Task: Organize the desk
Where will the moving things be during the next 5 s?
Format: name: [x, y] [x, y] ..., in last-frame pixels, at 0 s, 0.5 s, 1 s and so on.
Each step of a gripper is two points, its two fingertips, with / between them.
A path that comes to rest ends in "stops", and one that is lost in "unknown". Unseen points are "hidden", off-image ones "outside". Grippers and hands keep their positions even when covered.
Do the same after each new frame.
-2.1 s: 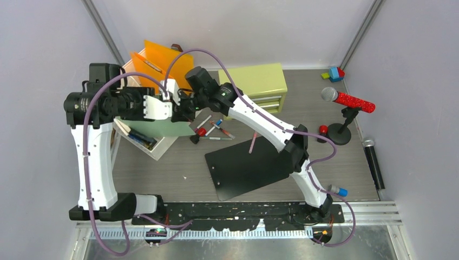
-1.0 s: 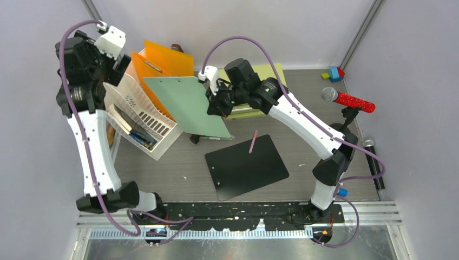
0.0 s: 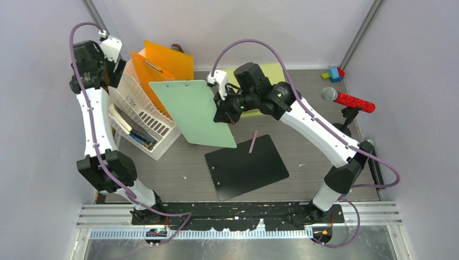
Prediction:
green clipboard: [194, 113] [190, 109] [185, 105] [178, 101] [167, 99] [163, 100] [161, 107] [153, 110] [147, 113] [145, 115] [143, 119]
white file rack: [147, 111] [149, 113] [151, 115] [155, 118] [158, 122] [157, 122] [155, 122] [155, 122] [154, 122] [150, 120] [147, 119]
orange clipboard: [156, 86] [157, 88] [158, 89] [158, 90] hidden hidden [164, 96] stops
light orange clipboard: [170, 72] [171, 74] [172, 76] [173, 79] stops
robot's left gripper: [90, 69]/[113, 77] [98, 78]/[118, 86] [105, 83]/[121, 89] [112, 94]/[126, 99] [112, 101]/[132, 106] [97, 91]/[121, 98] [77, 81]/[108, 90] [79, 83]/[110, 92] [76, 82]/[108, 91] [74, 79]/[106, 89] [76, 82]/[108, 92]
robot's right gripper: [214, 120]/[215, 120] [216, 124]/[216, 124] [216, 122]/[216, 122] [200, 111]/[200, 111] [186, 109]/[186, 108] [185, 113]/[185, 113] [179, 115]/[180, 114] [168, 116]/[168, 116] [161, 119]/[162, 118] [157, 121]/[158, 120] [162, 137]/[166, 131]

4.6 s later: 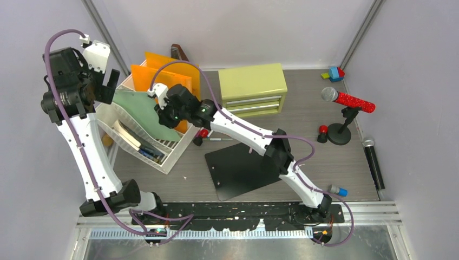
robot's left gripper: [75, 81]/[107, 90] [77, 83]/[108, 93] [81, 84]/[112, 94] [103, 87]/[132, 97] [154, 98]/[175, 115] [192, 126]/[203, 147] [198, 139]/[207, 160] [196, 149]/[204, 168] [193, 155]/[202, 173] stops
robot's right gripper: [159, 124]/[160, 122] [162, 142]/[167, 135] [168, 154]/[177, 140] [196, 149]/[207, 127] [237, 138]/[248, 122] [240, 148]/[247, 135] [252, 155]/[258, 144] [246, 149]/[251, 140] [239, 136]/[247, 127] [236, 138]/[244, 129] [249, 152]/[256, 142]

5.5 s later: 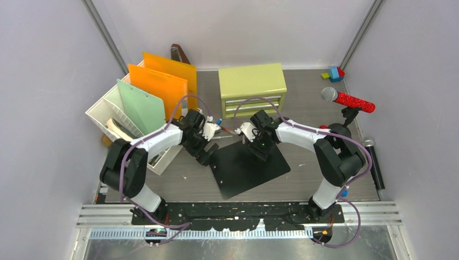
black clipboard: [249, 166] [251, 168] [252, 169] [252, 172] [254, 174] [255, 177] [256, 177] [255, 171] [245, 154] [237, 146] [230, 139]
robot's left gripper: [194, 152]/[207, 164] [202, 156]/[215, 164] [210, 158]/[221, 163] [215, 163]/[223, 165] [218, 167]/[223, 168] [223, 175]/[225, 175] [224, 175]/[224, 175] [224, 170]/[224, 170] [219, 152]/[219, 152] [211, 138]/[211, 138] [205, 140]/[205, 141]
robot's right gripper: [260, 160]/[266, 150] [263, 162]/[268, 153] [263, 163]/[268, 153] [264, 163]/[269, 155] [265, 163]/[269, 156] [265, 163]/[270, 156] [266, 163]/[272, 152] [265, 154]/[272, 139] [265, 143]/[272, 127] [267, 129]/[277, 114] [266, 131]/[276, 116]

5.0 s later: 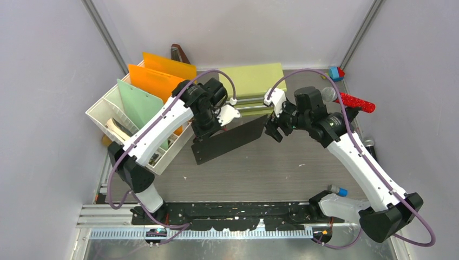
black clipboard: [229, 139] [225, 144] [224, 145] [229, 148] [238, 152] [239, 155] [234, 154] [232, 153] [235, 156] [243, 153] [244, 147]
robot's left gripper: [204, 141]/[204, 142] [200, 145]/[200, 146] [198, 150]/[198, 150] [198, 145]/[199, 148] [196, 135]/[202, 149] [208, 135]/[211, 148] [212, 151]/[212, 151] [212, 153]/[212, 153] [211, 152]/[211, 156] [200, 129]/[207, 150] [187, 127]/[199, 145]
robot's right gripper: [266, 132]/[276, 116] [261, 130]/[267, 113] [255, 131]/[257, 121] [260, 137]/[260, 136] [269, 145]/[269, 145] [269, 149]/[269, 149] [268, 151]/[269, 147] [261, 154]/[265, 138] [260, 147]/[260, 147] [267, 149]/[267, 149] [272, 143]/[272, 143]

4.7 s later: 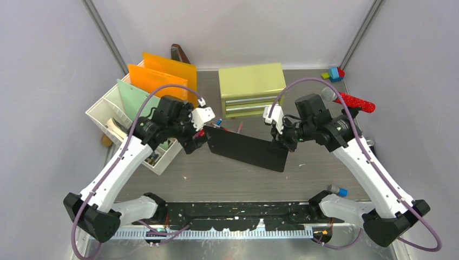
black clipboard: [247, 149] [242, 146] [238, 145] [234, 146] [229, 147] [224, 146] [224, 149] [227, 151] [228, 152] [232, 139] [232, 135]
robot's left gripper: [191, 125]/[201, 145] [188, 124]/[200, 140] [201, 132]/[206, 147] [204, 144]/[204, 145] [197, 145]/[197, 147] [196, 139]/[197, 141] [202, 144]/[203, 146] [204, 145]/[204, 148] [203, 141]/[204, 147] [175, 104]/[190, 127] [107, 75]/[135, 83]
robot's right gripper: [271, 145]/[271, 145] [271, 141]/[271, 141] [268, 140]/[268, 140] [264, 138]/[264, 138] [260, 141]/[264, 129] [247, 141]/[250, 121] [235, 148]/[236, 127] [230, 143]/[230, 138] [229, 144]/[229, 143] [235, 132]/[235, 131] [236, 127]/[236, 127]

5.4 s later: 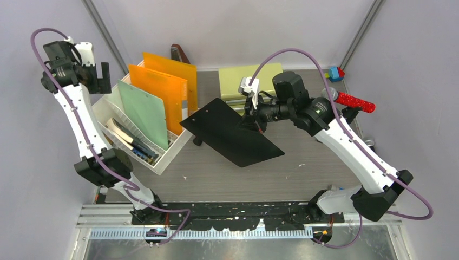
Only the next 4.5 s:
green clipboard: [142, 113] [143, 113] [147, 117] [150, 121] stops
black clipboard: [231, 134] [228, 132] [212, 121] [191, 109] [177, 104] [177, 107] [179, 116] [180, 117] [181, 113] [176, 110]
white file rack: [145, 119] [145, 119] [148, 123] [151, 126] stops
robot's left gripper: [83, 90]/[109, 89] [97, 101]/[119, 99] [110, 107]/[127, 106] [112, 114]/[133, 112] [89, 87]/[117, 91] [129, 87]/[150, 105] [140, 81]/[157, 102] [153, 80]/[163, 97] [161, 94]/[163, 97] [159, 97]/[160, 99]
robot's right gripper: [236, 126]/[236, 126] [235, 127]/[235, 127] [220, 111]/[220, 111] [199, 101]/[199, 101] [186, 96]/[186, 96] [182, 97]/[182, 96] [183, 109]/[183, 109] [186, 108]/[186, 108] [189, 105]/[189, 105] [184, 112]/[187, 104]

